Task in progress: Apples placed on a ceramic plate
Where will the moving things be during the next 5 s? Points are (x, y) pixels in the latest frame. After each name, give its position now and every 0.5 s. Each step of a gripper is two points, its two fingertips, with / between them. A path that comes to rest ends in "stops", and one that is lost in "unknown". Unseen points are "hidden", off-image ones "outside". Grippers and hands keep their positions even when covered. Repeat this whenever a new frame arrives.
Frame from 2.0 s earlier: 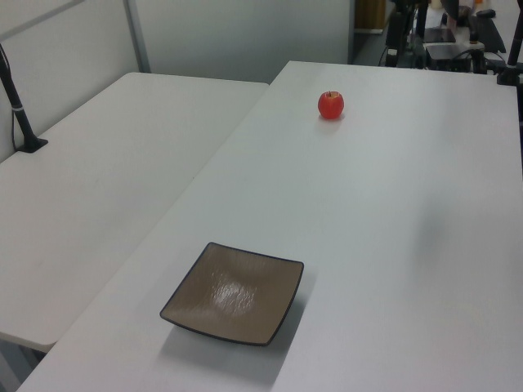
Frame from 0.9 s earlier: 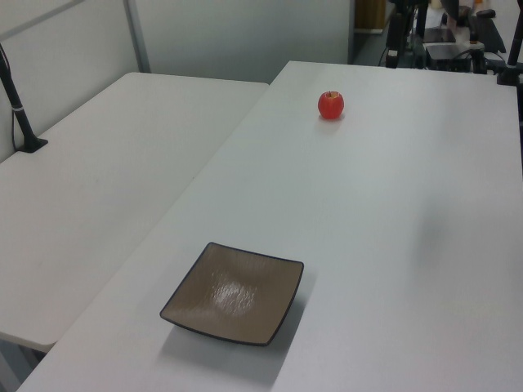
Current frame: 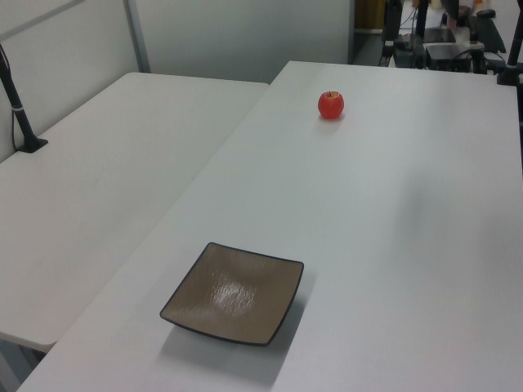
red apple: (331, 105) (331, 105) (331, 105) (331, 105) (331, 105) (331, 105) (331, 105) (330, 105) (329, 80) (344, 56) (357, 54)
gripper: (387, 42)/(387, 56) (372, 29)/(369, 45) (356, 53)/(349, 69) (342, 77)/(331, 92) (334, 88)/(323, 104) (337, 90)/(326, 107) (337, 94)/(326, 111) (335, 99)/(327, 113) (333, 74)/(325, 88) (346, 47)/(339, 59) (361, 48)/(358, 59)

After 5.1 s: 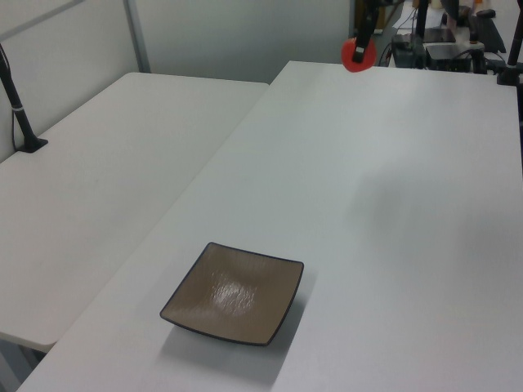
red apple: (359, 54) (339, 89) (299, 149) (266, 223) (246, 271) (235, 290) stops
gripper: (361, 50)/(357, 62) (348, 81)/(344, 93) (301, 141)/(295, 156) (269, 216)/(267, 238) (242, 266)/(241, 293) (234, 279)/(233, 306) (234, 273)/(235, 310) (248, 206)/(243, 241) (343, 101)/(330, 123) (420, 48)/(403, 65) (421, 47)/(409, 60)

